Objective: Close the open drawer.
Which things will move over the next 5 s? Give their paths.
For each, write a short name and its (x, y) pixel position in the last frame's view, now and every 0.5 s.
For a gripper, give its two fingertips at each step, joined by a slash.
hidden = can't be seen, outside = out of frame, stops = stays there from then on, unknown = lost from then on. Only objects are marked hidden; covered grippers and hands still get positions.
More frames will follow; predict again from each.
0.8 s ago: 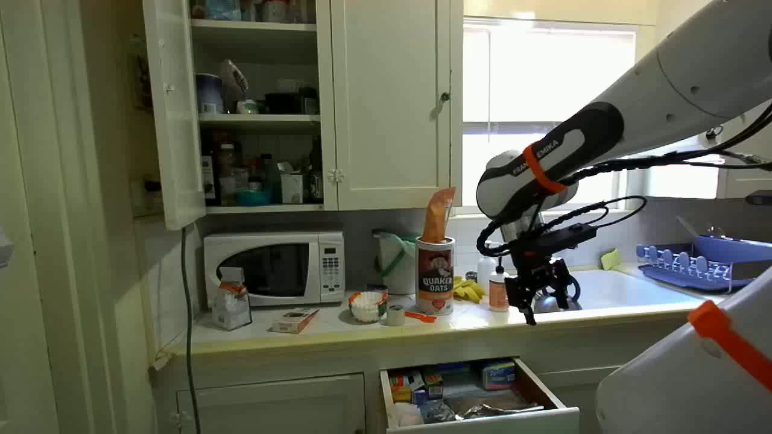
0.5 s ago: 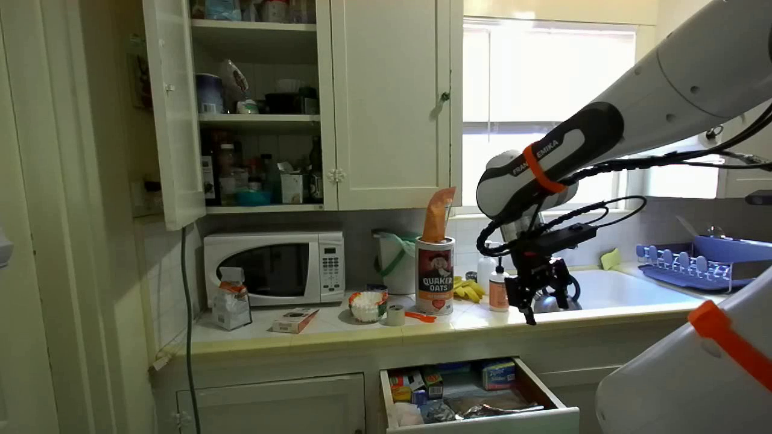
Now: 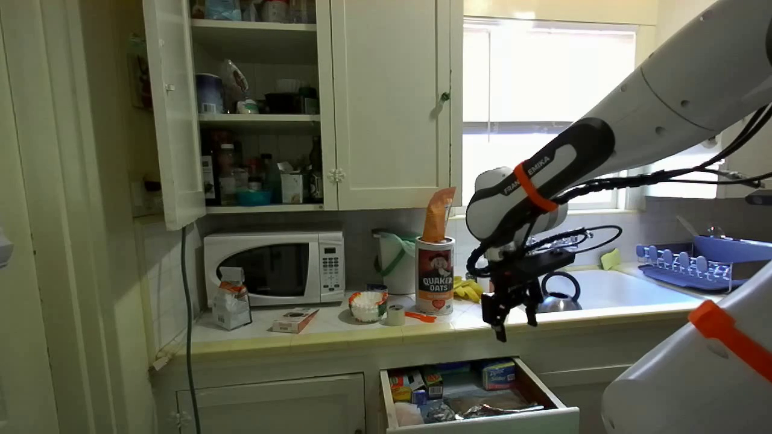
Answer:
white wooden drawer: (474, 404) (474, 404) (474, 404) (474, 404) (474, 404) (472, 402) (467, 398) (461, 392) (455, 385) stops
gripper: (532, 326)/(504, 341) (507, 368)/(477, 379) (504, 365)/(474, 376) (508, 407)/(485, 416) (494, 427)/(489, 429) (489, 429)/(489, 429) (484, 407)/(484, 408) (477, 395)/(477, 396) (477, 377)/(477, 377) (480, 395)/(480, 395) (485, 419)/(485, 419)

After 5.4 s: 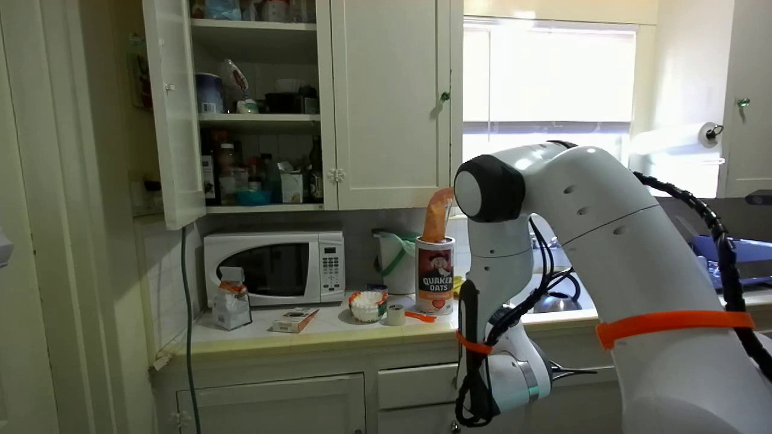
gripper: (485, 398)/(484, 398) (484, 393)/(483, 393) (476, 380)/(475, 380) (474, 377)/(474, 377) (475, 377)/(475, 377) (480, 377)/(479, 377) (494, 383)/(494, 383) (492, 403)/(487, 406) (511, 394)/(487, 402) (531, 377)/(503, 385) (526, 335)/(498, 344)

